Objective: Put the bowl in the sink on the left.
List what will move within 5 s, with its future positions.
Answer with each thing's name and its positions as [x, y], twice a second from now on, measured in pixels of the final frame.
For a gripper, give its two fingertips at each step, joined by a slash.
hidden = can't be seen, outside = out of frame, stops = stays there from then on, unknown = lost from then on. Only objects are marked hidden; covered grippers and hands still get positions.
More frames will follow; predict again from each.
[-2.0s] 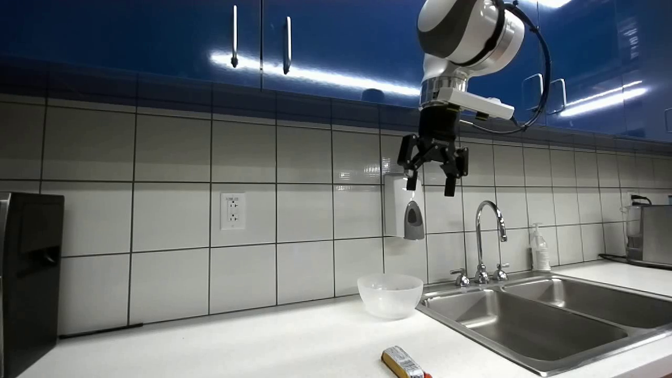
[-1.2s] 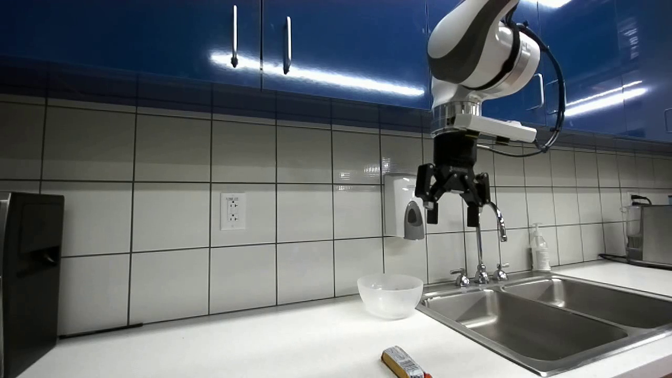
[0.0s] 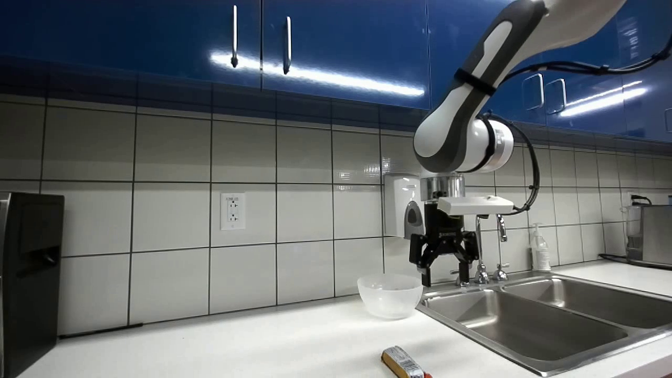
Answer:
gripper: [462, 281]/[428, 286] [437, 276]/[407, 280] [428, 269]/[400, 272] [427, 274]/[400, 277] [434, 276]/[407, 280] [433, 283]/[406, 287] [430, 284]/[403, 288] [423, 289]/[411, 291] [416, 287]/[414, 287] [414, 284]/[413, 285] [415, 279]/[413, 279]

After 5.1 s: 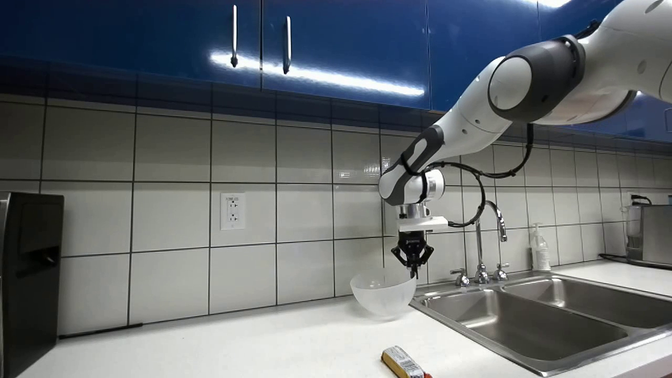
translucent white plastic bowl: [383, 292] [390, 291] [403, 290] [427, 288] [450, 285] [469, 285] [490, 287] [504, 293] [510, 305] [512, 319] [514, 333]
gripper: [415, 279]/[414, 279] [424, 278]/[423, 278] [440, 275]/[438, 275] [466, 274]/[464, 274] [488, 272]/[486, 272] [508, 274]/[506, 274] [531, 276]/[529, 276] [547, 281]/[545, 281] [551, 296]/[549, 296] [555, 313]/[553, 313] [557, 328]/[555, 328]

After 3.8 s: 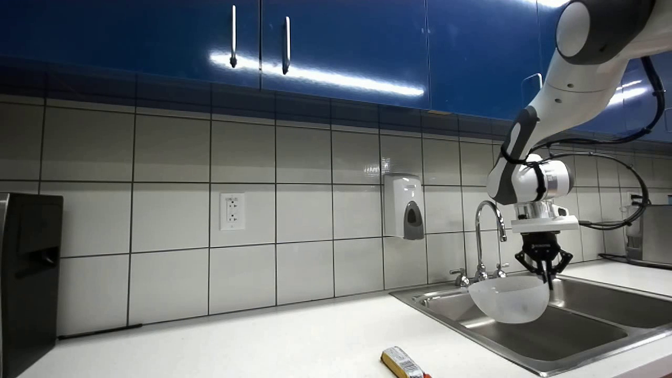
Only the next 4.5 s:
translucent white plastic bowl: [509, 299] [511, 313] [513, 327] [515, 338] stops
gripper: [551, 289]/[549, 289] [553, 307]/[551, 306] [557, 323]/[555, 323] [555, 332]/[554, 332] [559, 328]/[539, 327] [557, 314]/[520, 313] [548, 296]/[511, 297] [531, 280]/[494, 283] [516, 281]/[479, 285] [507, 281]/[470, 286]

